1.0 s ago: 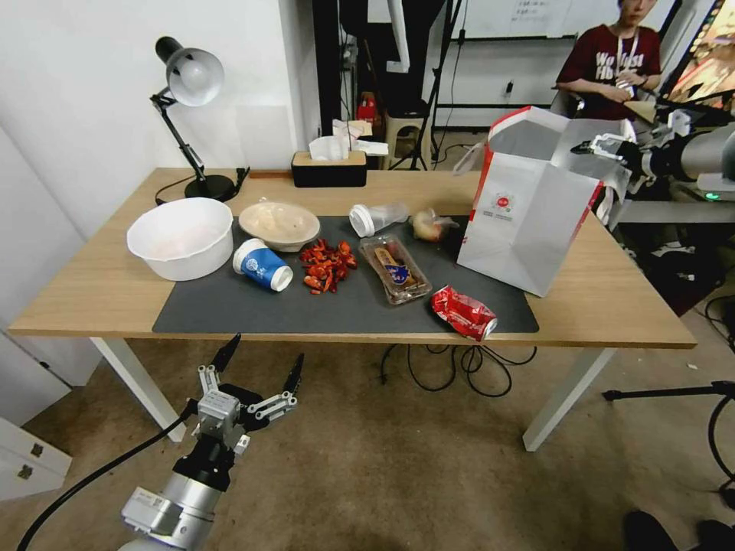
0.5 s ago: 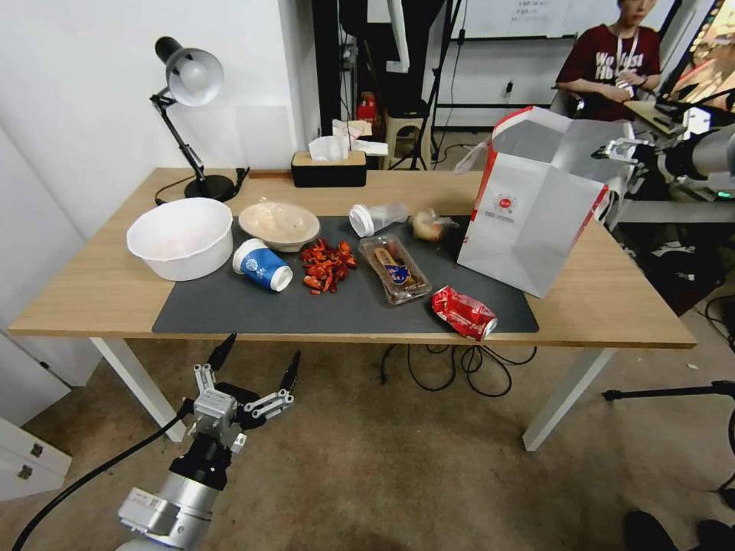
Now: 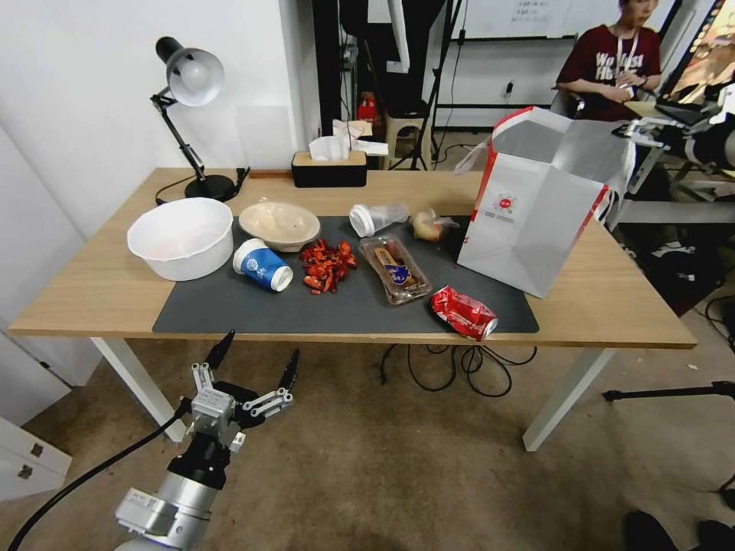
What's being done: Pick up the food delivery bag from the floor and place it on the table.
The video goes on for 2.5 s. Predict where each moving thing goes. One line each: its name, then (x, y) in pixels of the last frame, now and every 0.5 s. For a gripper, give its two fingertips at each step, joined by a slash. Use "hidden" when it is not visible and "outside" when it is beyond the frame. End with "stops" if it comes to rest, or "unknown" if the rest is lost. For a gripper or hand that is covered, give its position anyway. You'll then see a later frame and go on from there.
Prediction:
robot's left gripper: (235, 333)/(297, 351) (230, 329)/(292, 346) (229, 330)/(291, 347) (235, 335)/(295, 352) (236, 350)/(294, 366) (231, 351)/(290, 367)
robot's right gripper: (675, 146)/(621, 128) (677, 125)/(616, 128) (693, 217)/(630, 223) (657, 319)/(601, 319) (607, 360)/(556, 360) (599, 359)/(549, 361)

